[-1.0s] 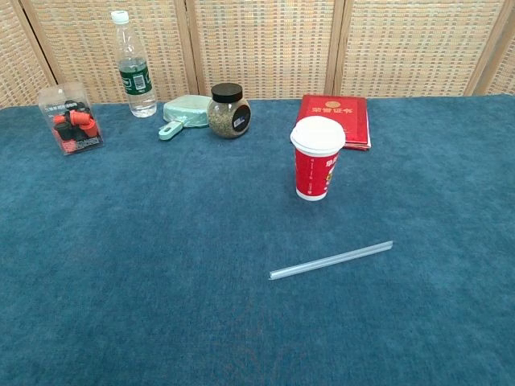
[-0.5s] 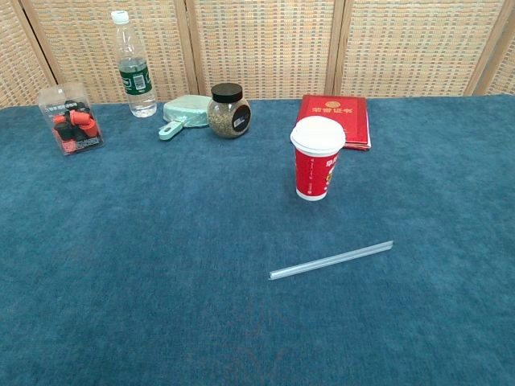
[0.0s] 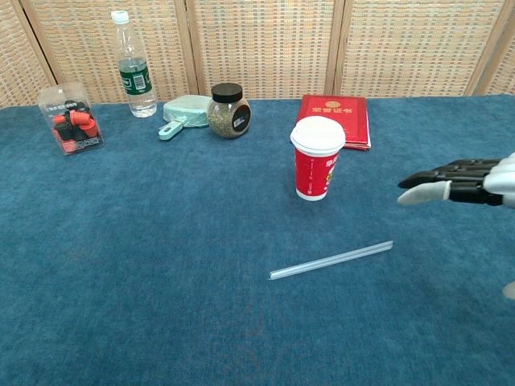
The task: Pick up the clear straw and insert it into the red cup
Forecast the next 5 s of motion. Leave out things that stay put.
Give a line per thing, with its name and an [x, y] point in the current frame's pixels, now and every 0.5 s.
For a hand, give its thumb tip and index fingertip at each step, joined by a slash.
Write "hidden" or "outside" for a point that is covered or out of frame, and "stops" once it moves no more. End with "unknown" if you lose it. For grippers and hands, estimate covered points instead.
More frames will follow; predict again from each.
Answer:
clear straw: [332, 260] [332, 260] [332, 260] [332, 260] [332, 260] [333, 261] [336, 261] [336, 253] [335, 223] [354, 123] [363, 41]
five-fingered robot hand: [505, 291]/[399, 200] [370, 290]/[299, 240] [322, 289]/[283, 258] [314, 283]/[287, 259] [314, 280]/[295, 262] [313, 281]/[301, 265] [314, 279]/[306, 267] [312, 271]/[305, 262] [314, 236]/[306, 224] [336, 125]/[330, 114] [348, 27]/[348, 18]

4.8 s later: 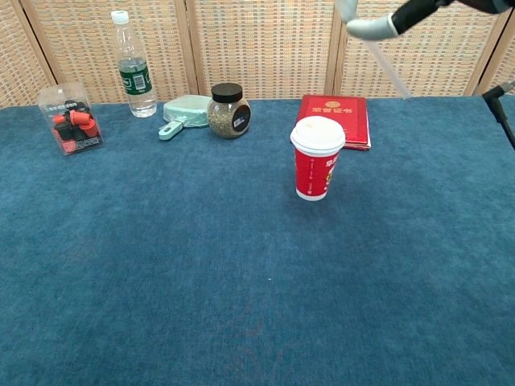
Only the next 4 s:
clear straw: [374, 51] [345, 27] [280, 46] [279, 51] [279, 57] [282, 62] [283, 67] [295, 89] [304, 119]
five-fingered robot hand: [348, 27]/[348, 18] outside [263, 2]/[270, 0] [263, 15]/[269, 10] [263, 26]/[269, 18] [267, 31]/[272, 25] [268, 46]/[273, 39] [281, 68]/[287, 60] [286, 99]/[290, 80]

